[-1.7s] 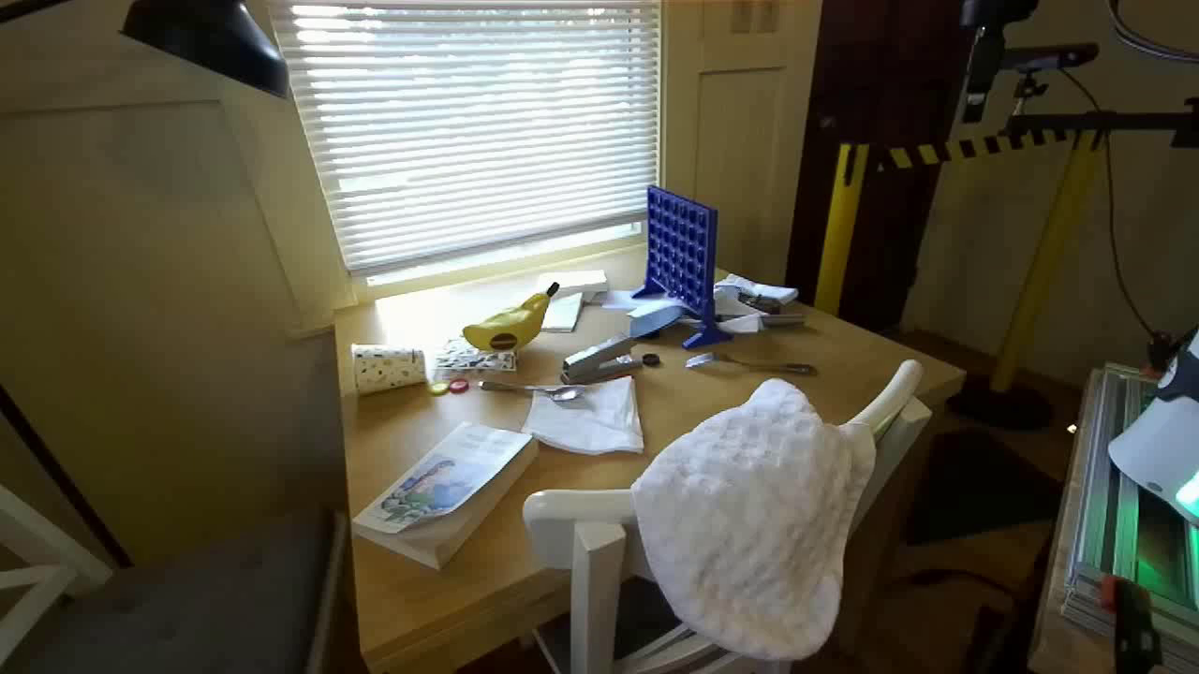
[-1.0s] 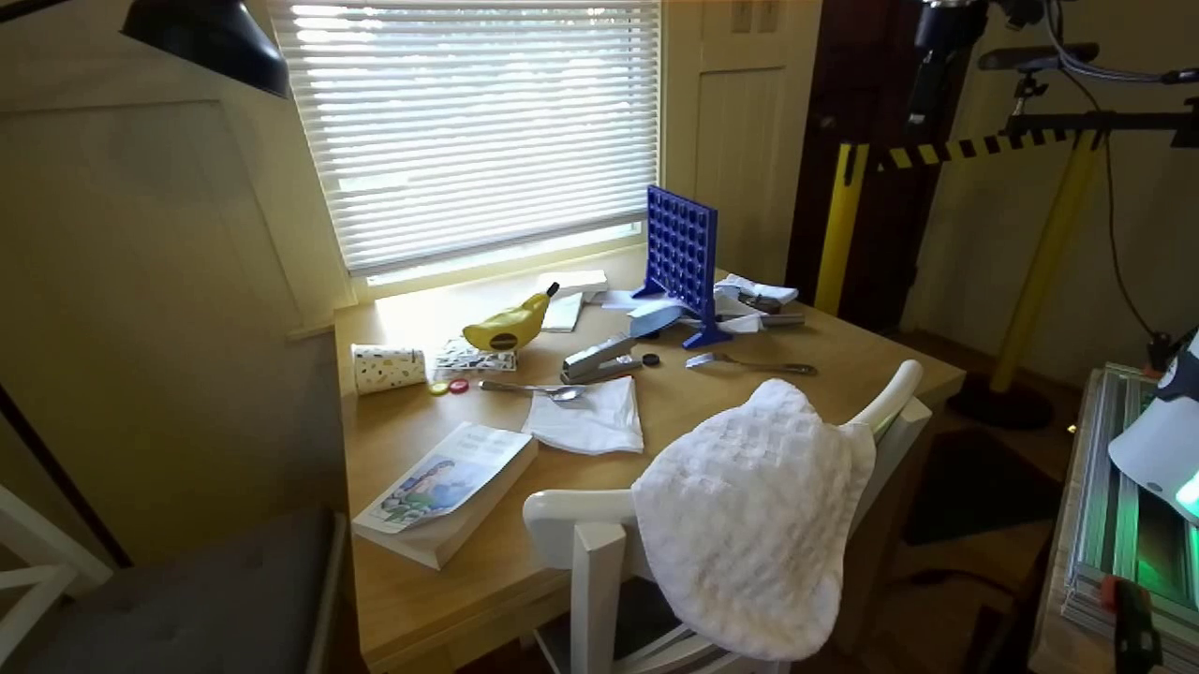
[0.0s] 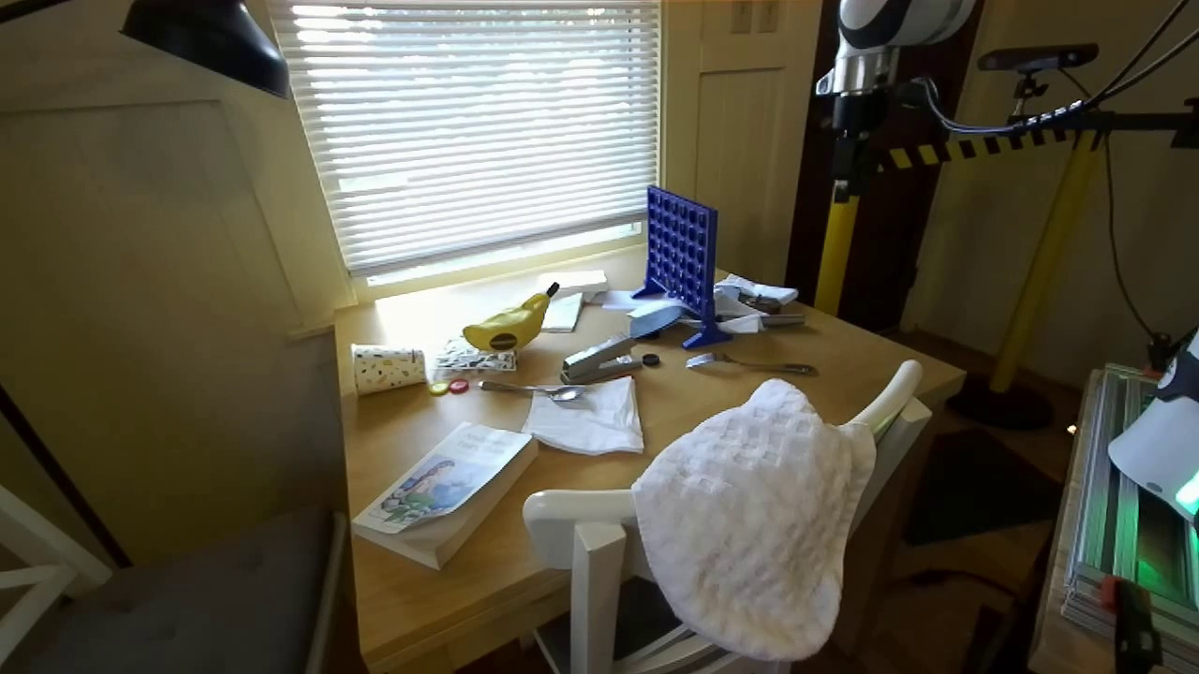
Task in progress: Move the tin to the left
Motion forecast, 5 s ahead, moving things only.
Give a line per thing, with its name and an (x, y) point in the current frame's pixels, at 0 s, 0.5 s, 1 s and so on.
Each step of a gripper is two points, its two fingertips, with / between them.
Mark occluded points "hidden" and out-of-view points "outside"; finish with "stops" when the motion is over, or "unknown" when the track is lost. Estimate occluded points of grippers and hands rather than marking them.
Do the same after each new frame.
gripper: (854, 196)/(842, 203) (850, 206)/(841, 213) (815, 258)/(804, 266) (797, 273)/(775, 287) (796, 274)/(776, 289) (789, 279)/(776, 294) (776, 280)/(771, 294) (771, 289)/(772, 300) (772, 296)/(775, 307) stops

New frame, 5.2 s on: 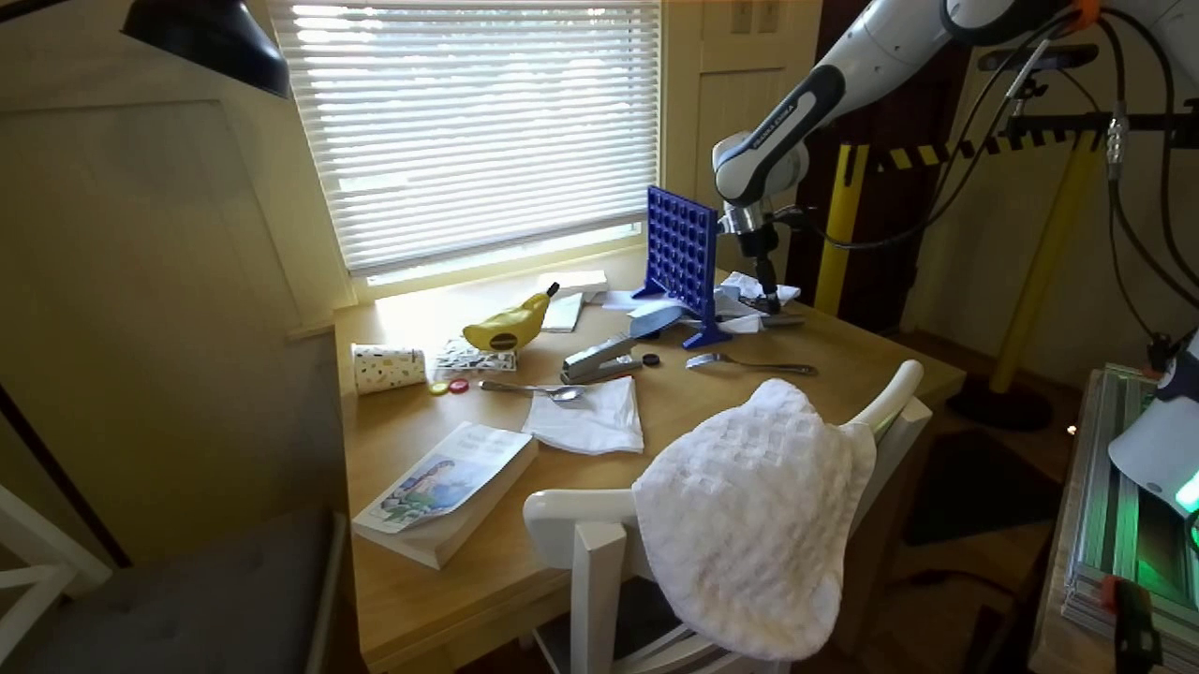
small round dark tin: (761, 303) (761, 303) (761, 303) (761, 303) (761, 303) (761, 303) (761, 303) (761, 303) (762, 300) (766, 295) (760, 263)
gripper: (774, 299)/(777, 309) (769, 291)/(759, 305) (781, 288)/(762, 303) (785, 284)/(771, 299) (781, 288)/(767, 302) (777, 293)/(767, 307) (768, 296)/(761, 309) (768, 301)/(763, 310) (770, 296)/(765, 303) (779, 292)/(774, 297) (768, 268)/(762, 276)

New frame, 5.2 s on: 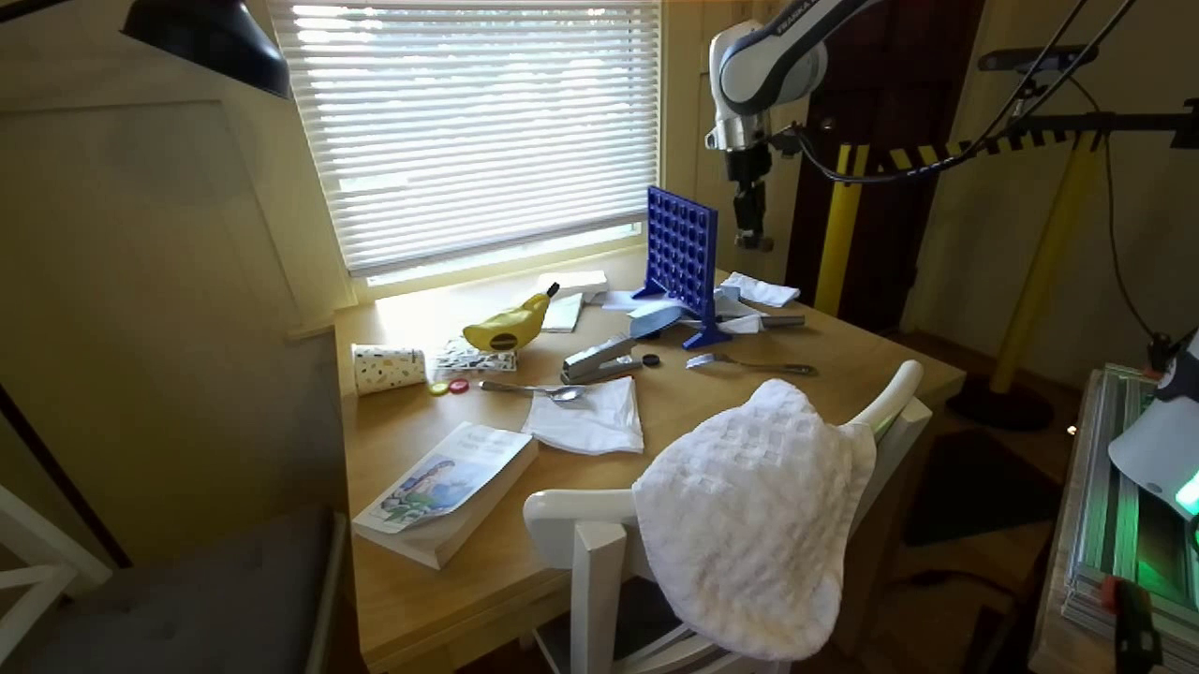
small round dark tin: (753, 241) (716, 186) (671, 170) (652, 211) (655, 234) (634, 246) (611, 291) (613, 311) (624, 321) (630, 321) (636, 319)
gripper: (760, 239)/(754, 248) (722, 179)/(715, 192) (673, 162)/(670, 180) (652, 204)/(658, 220) (656, 225)/(663, 238) (627, 239)/(639, 252) (594, 293)/(613, 300) (615, 304)/(636, 305) (619, 317)/(639, 319) (612, 319)/(633, 321) (623, 313)/(643, 314)

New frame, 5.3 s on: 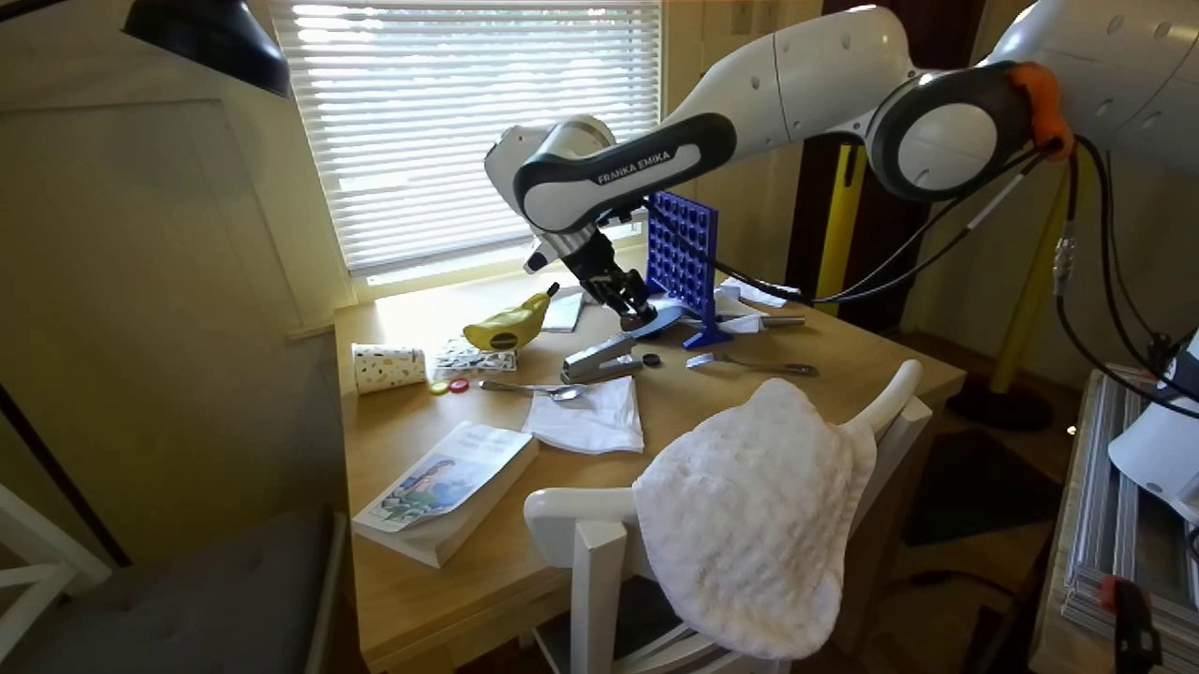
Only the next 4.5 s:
small round dark tin: (639, 318) (636, 320) (627, 317) (623, 320) (611, 325) (611, 333) (609, 337) (594, 360) (580, 380) (579, 380)
gripper: (631, 315)/(650, 318) (628, 314)/(647, 319) (619, 310)/(637, 317) (616, 313)/(633, 321) (602, 319)/(620, 326) (603, 325)/(621, 333) (602, 329)/(620, 337) (596, 328)/(622, 340) (590, 328)/(619, 341) (565, 316)/(597, 332)

